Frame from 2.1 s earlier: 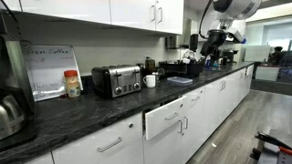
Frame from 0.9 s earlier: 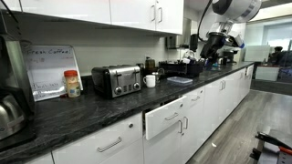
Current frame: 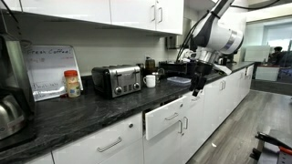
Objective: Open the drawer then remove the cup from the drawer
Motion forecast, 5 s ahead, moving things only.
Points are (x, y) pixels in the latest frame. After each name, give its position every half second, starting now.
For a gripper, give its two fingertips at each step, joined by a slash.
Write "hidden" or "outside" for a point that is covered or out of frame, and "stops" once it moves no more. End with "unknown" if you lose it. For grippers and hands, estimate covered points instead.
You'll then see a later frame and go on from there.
gripper: (191, 91)/(195, 96) (189, 93)/(193, 100) (186, 93)/(192, 100) (175, 97)/(184, 105) (173, 107)/(185, 116) (171, 105)/(182, 113) (169, 103)/(181, 112) (168, 102)/(180, 111) stops

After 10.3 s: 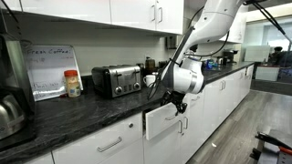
white-fronted wooden drawer: (164, 117) (167, 119) (170, 121) (173, 122) (177, 124) (179, 126) stops
white mug: hidden (160, 109) (166, 111) (170, 112) (175, 114) (179, 116) stops
gripper: (165, 106)/(176, 115) (173, 109)/(184, 118) (179, 112)/(192, 121) (183, 114)/(197, 123) (188, 118)/(203, 126) (193, 123)/(211, 130) (188, 118)/(206, 124) (177, 108)/(195, 111) (173, 98)/(188, 103) (175, 95)/(184, 101) (180, 97)/(184, 104)

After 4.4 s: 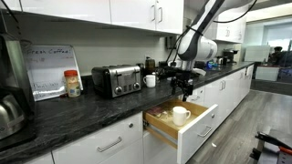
gripper: (173, 95)/(184, 101) (180, 96)/(185, 103) (176, 99)/(177, 105) (179, 101)/(177, 107) (178, 104)/(176, 111) (178, 105)/(176, 111) (178, 106)/(176, 112) (179, 109)/(178, 116) (180, 113)/(179, 121) (181, 116)/(180, 124) (181, 120)/(181, 124)

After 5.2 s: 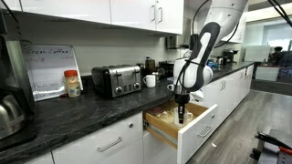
white mug: (182, 117) (183, 117) (183, 115) (181, 109) (177, 104) (176, 99) (176, 93) (174, 87) (170, 84) (166, 82) (163, 82)
gripper: (181, 122)/(181, 123) (181, 122)/(181, 122) (181, 119)/(181, 120) (179, 114)/(179, 114) (175, 108)/(175, 109) (174, 103)/(174, 103) (174, 98)/(174, 98) (172, 90)/(172, 90) (169, 84)/(169, 84) (165, 82)/(165, 82) (161, 86)/(161, 86)

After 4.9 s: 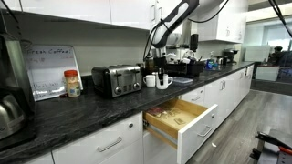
gripper: (162, 84)/(162, 85) (159, 88)/(159, 89) (158, 88)/(158, 89) (159, 86)/(159, 88) (159, 82)/(158, 86) (157, 77)/(156, 80) (155, 70)/(153, 73) (160, 67)/(158, 70) (170, 72)/(169, 76) (181, 84)/(177, 89) (192, 94)/(187, 100)

